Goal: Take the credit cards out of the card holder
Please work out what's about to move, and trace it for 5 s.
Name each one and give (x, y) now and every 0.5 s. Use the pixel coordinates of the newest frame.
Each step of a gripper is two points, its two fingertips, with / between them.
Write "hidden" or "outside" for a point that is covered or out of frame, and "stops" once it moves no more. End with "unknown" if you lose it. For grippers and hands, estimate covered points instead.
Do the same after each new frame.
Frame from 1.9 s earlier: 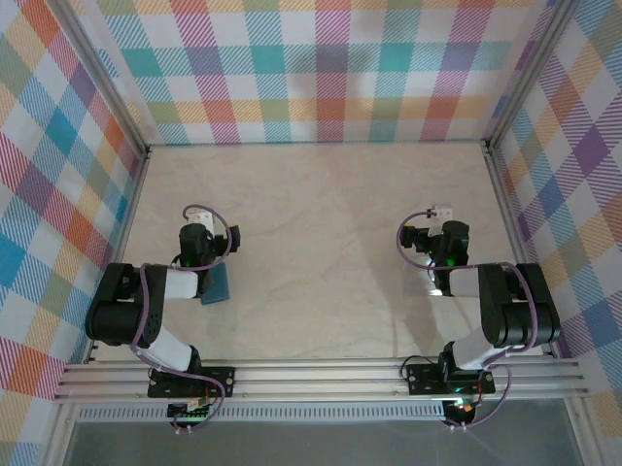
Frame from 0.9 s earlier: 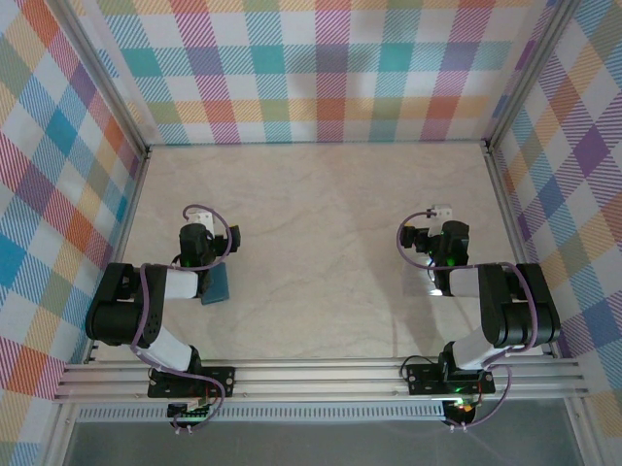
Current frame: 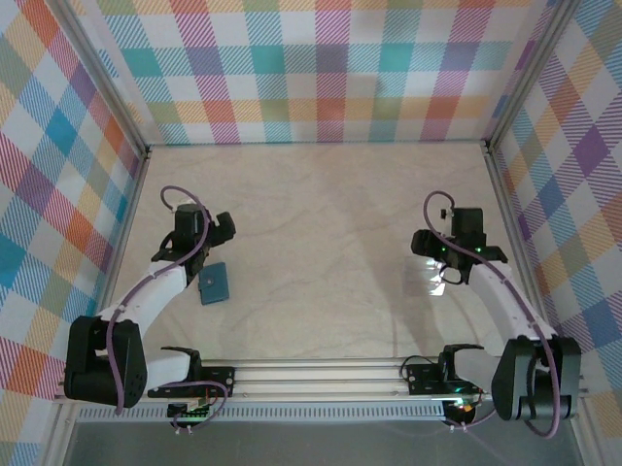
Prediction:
clear plastic tray: (425, 276) (425, 276) (425, 276) (410, 265) (396, 254) (382, 244) (365, 237) (349, 231) (332, 224) stops
robot's left gripper: (191, 232)/(224, 220) (201, 245)/(232, 232) (200, 246)/(232, 233) (198, 247)/(229, 233) (195, 249)/(227, 233) (203, 249)/(234, 234) (203, 261)/(234, 246) (202, 267)/(234, 252) (199, 272)/(231, 258) (195, 283)/(228, 271) (202, 287)/(231, 276)
robot's right gripper: (419, 241)/(443, 247) (437, 258)/(452, 265) (440, 264)/(448, 268) (437, 262)/(443, 265) (439, 263)/(440, 263) (400, 230)/(401, 230) (349, 211)/(349, 211) (351, 215)/(352, 215) (346, 214)/(355, 215) (348, 202)/(359, 203) (354, 210)/(364, 211)

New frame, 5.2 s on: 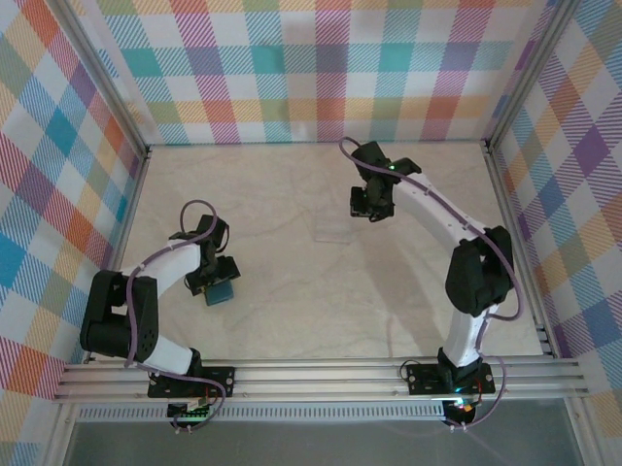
teal card holder: (217, 284) (261, 290) (307, 287) (324, 282) (324, 282) (324, 282) (324, 282) (325, 281) (319, 281) stops
robot's left gripper: (206, 288)/(231, 278) (248, 291)/(271, 289) (302, 287)/(326, 288) (312, 278)/(340, 278) (296, 286)/(322, 288) (296, 289)/(319, 289) (304, 281)/(325, 279) (312, 285)/(326, 283) (304, 279)/(321, 278) (308, 284)/(320, 284) (308, 285)/(323, 285)
robot's right gripper: (358, 212)/(369, 213) (373, 232)/(384, 232) (375, 251)/(386, 252) (375, 272)/(386, 274) (352, 262)/(363, 266) (336, 284)/(347, 288) (333, 279)/(343, 283) (330, 278)/(338, 282) (327, 279)/(329, 280) stops

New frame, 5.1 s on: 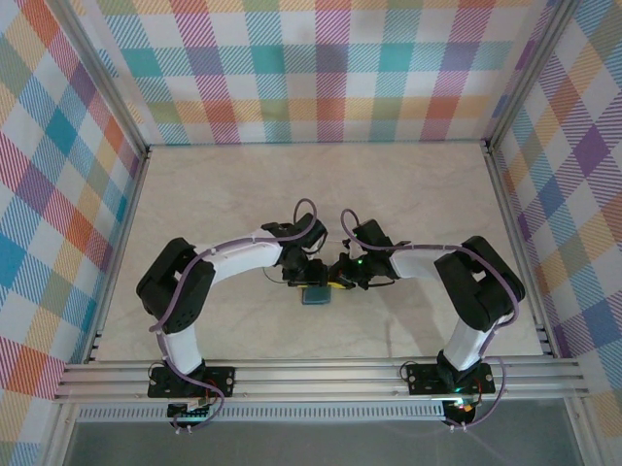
robot's left gripper: (307, 285)/(322, 285) (304, 284)/(317, 285) (309, 282)/(313, 283) (303, 282)/(304, 282) (292, 290)/(293, 290) (292, 297)/(293, 297) (293, 299)/(294, 299) (296, 302)/(296, 302) (298, 301)/(298, 301) (295, 300)/(296, 300) (280, 297)/(280, 296)
robot's right gripper: (327, 282)/(327, 283) (326, 282)/(327, 283) (325, 281)/(325, 281) (327, 283)/(328, 283) (328, 283)/(330, 283) (332, 286)/(342, 287) (322, 285)/(347, 285) (316, 287)/(343, 287) (312, 287)/(337, 288) stops

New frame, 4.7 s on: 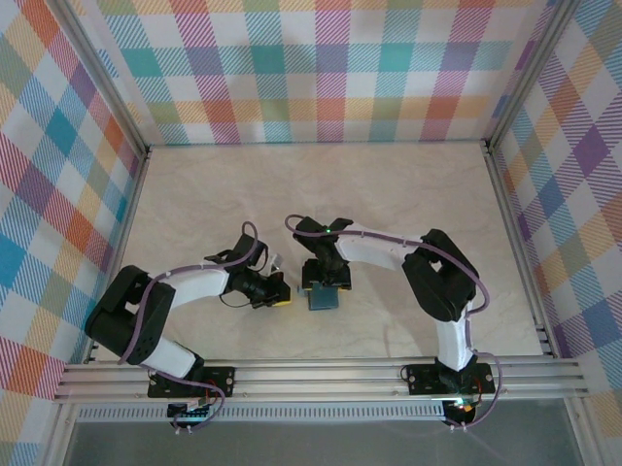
teal card holder: (323, 290) (320, 291) (316, 294) stops
robot's left gripper: (290, 299)/(291, 299) (277, 298)/(278, 297) (277, 288)/(294, 281) (282, 297)/(291, 294) (283, 296)/(284, 295) (277, 297)/(277, 297) (272, 292)/(280, 291) (285, 280)/(293, 279) (291, 292)/(296, 291) (312, 289)/(313, 288) (330, 300)/(331, 300)
robot's right gripper: (311, 288)/(336, 288) (312, 285)/(338, 286) (309, 289)/(331, 291) (305, 289)/(325, 292) (310, 288)/(333, 291) (323, 284)/(346, 287) (336, 287)/(352, 289) (338, 288)/(353, 290) (344, 294)/(358, 295) (340, 291)/(353, 292) (340, 287)/(351, 289)

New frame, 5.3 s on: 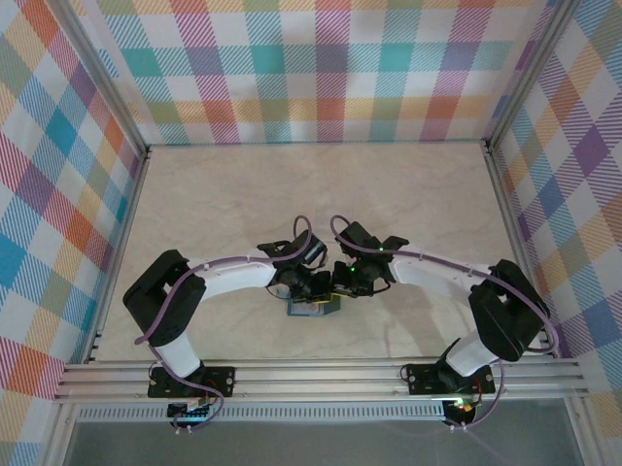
robot's left gripper: (328, 300)/(329, 300) (307, 287)/(309, 287) (286, 300)/(288, 300) (277, 304)/(279, 304) (286, 289)/(295, 288) (285, 296)/(294, 295) (285, 296)/(294, 296) (282, 296)/(291, 296) (283, 291)/(298, 290) (286, 295)/(297, 294) (287, 295)/(297, 294)
robot's right gripper: (334, 292)/(337, 292) (331, 297)/(335, 298) (331, 301)/(335, 301) (329, 296)/(333, 297) (325, 294)/(334, 296) (317, 292)/(324, 294) stops

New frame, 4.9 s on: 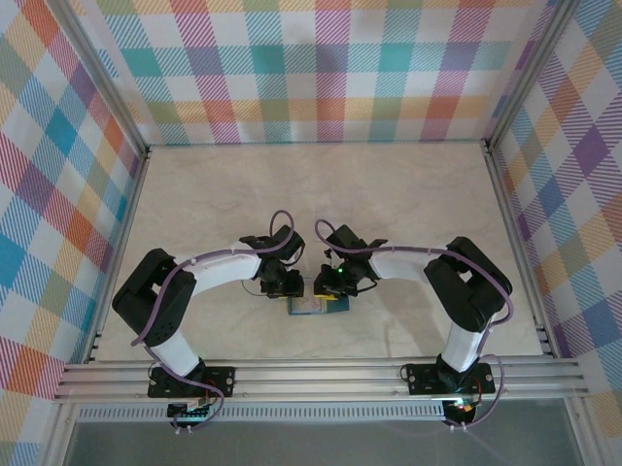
pale pink credit card: (310, 294) (315, 294) (315, 294) (315, 294) (314, 293) (314, 293) (315, 293) (320, 292) (328, 289) (329, 278) (331, 268)
robot's right gripper: (316, 295)/(321, 297) (324, 294)/(329, 295) (321, 292)/(329, 295) (319, 289)/(324, 293) (317, 289)/(323, 292) (315, 291)/(323, 293) (319, 292)/(322, 293) (328, 289)/(330, 290) (336, 288)/(337, 288) (329, 287)/(333, 288) (334, 280)/(335, 280)

